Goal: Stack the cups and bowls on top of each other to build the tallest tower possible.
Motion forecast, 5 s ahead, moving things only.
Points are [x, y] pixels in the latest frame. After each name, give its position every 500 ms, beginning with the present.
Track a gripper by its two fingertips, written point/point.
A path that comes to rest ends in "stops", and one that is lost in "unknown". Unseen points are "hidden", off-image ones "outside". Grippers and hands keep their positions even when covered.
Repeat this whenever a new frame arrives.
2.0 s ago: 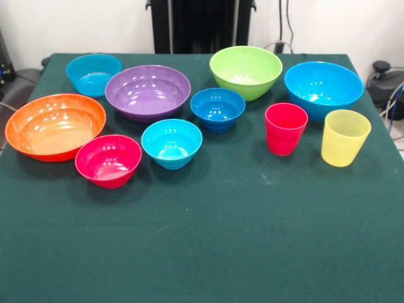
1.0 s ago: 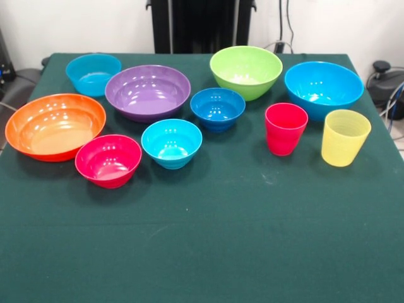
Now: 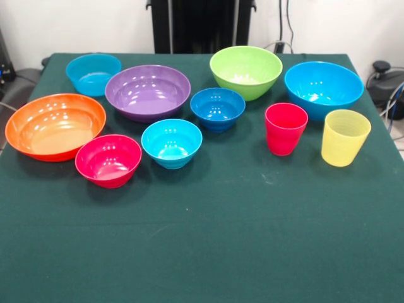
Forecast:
gripper: outside outside outside outside/[394, 2] [403, 8]/[390, 7] [398, 12]/[384, 11] [381, 14]/[367, 13] [368, 13]/[355, 12] [359, 12]/[346, 10] [352, 10]/[339, 8] [342, 9]/[329, 7]

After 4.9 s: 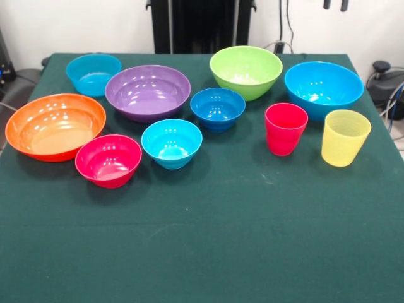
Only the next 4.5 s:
gripper: [344, 9]/[332, 7] [332, 9]/[319, 7] [320, 12]/[308, 8] [315, 12]/[304, 9] [305, 17]/[295, 14] [299, 23]/[288, 19] [288, 28]/[278, 23] [281, 30]/[271, 25] stops

